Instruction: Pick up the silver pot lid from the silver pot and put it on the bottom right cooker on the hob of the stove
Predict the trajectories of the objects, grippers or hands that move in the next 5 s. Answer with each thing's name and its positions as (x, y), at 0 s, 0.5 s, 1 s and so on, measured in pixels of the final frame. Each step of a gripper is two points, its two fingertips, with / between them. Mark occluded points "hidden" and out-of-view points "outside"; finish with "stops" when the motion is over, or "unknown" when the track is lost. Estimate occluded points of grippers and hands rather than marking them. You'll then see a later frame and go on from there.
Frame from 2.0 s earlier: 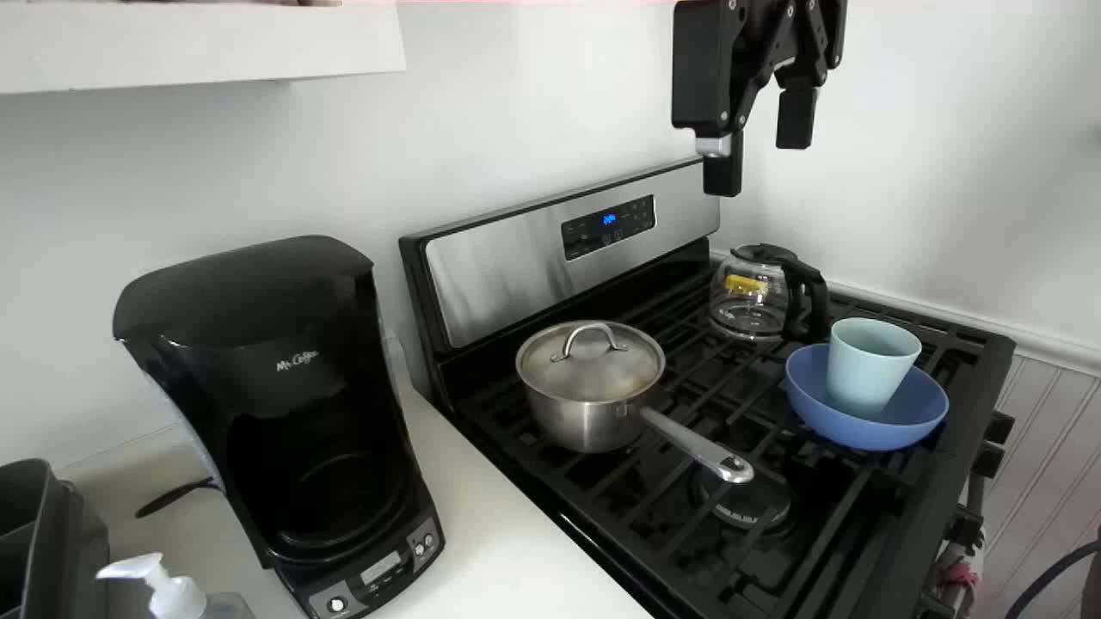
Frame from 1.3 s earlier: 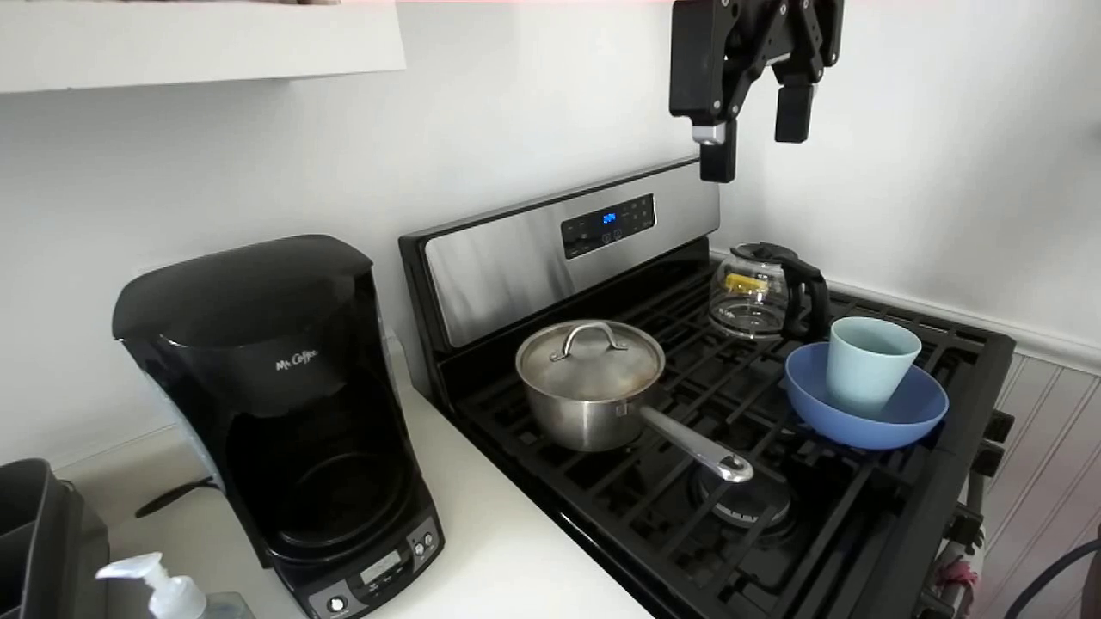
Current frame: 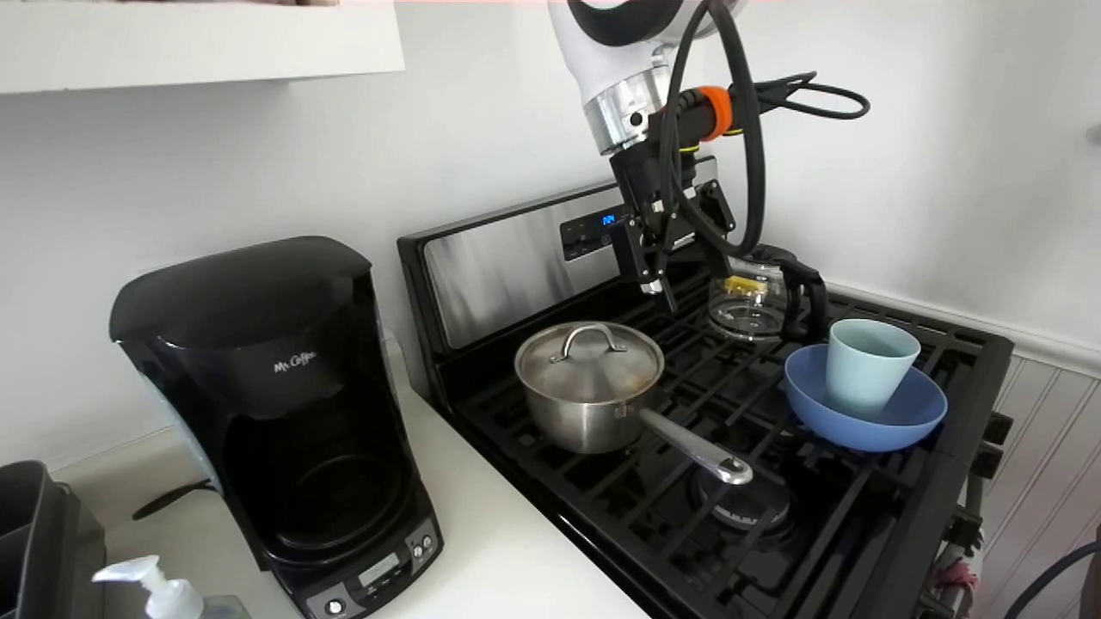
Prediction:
silver pot lid: (590, 359) (590, 359) (590, 359) (590, 359) (590, 359) (590, 359) (590, 359) (588, 356) (587, 352) (627, 342) (668, 332)
gripper: (723, 276)/(671, 309) (725, 275)/(693, 309) (691, 264)/(685, 293) (652, 271)/(643, 302) (589, 293)/(577, 327) (579, 313)/(572, 349) (582, 321)/(583, 349) (577, 341)/(579, 351) (577, 335)/(578, 341) (596, 305)/(597, 311) (656, 294)/(656, 300)

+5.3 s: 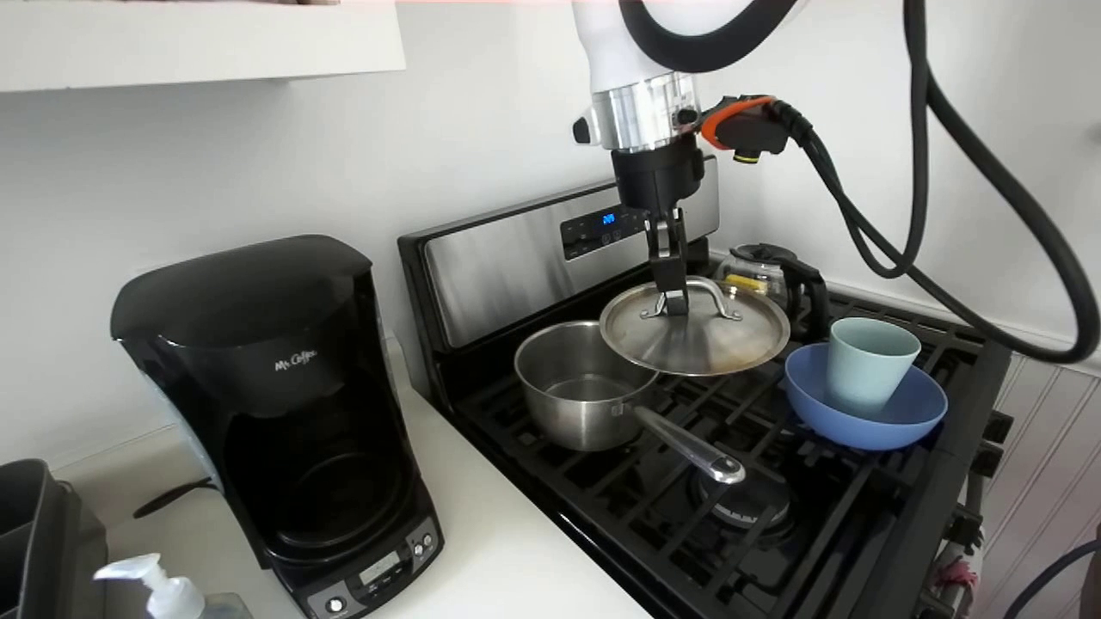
silver pot lid: (695, 325) (742, 278) (800, 259) (860, 242) (902, 243) (928, 260) (949, 278) (934, 296) (919, 315) (896, 322) (886, 332)
gripper: (678, 303)/(678, 310) (727, 257)/(723, 261) (801, 237)/(796, 240) (831, 226)/(825, 228) (915, 222)/(907, 222) (924, 250)/(915, 250) (955, 264)/(946, 265) (958, 293)/(949, 295) (918, 304)/(910, 305) (896, 311)/(887, 311) (892, 318)/(876, 319)

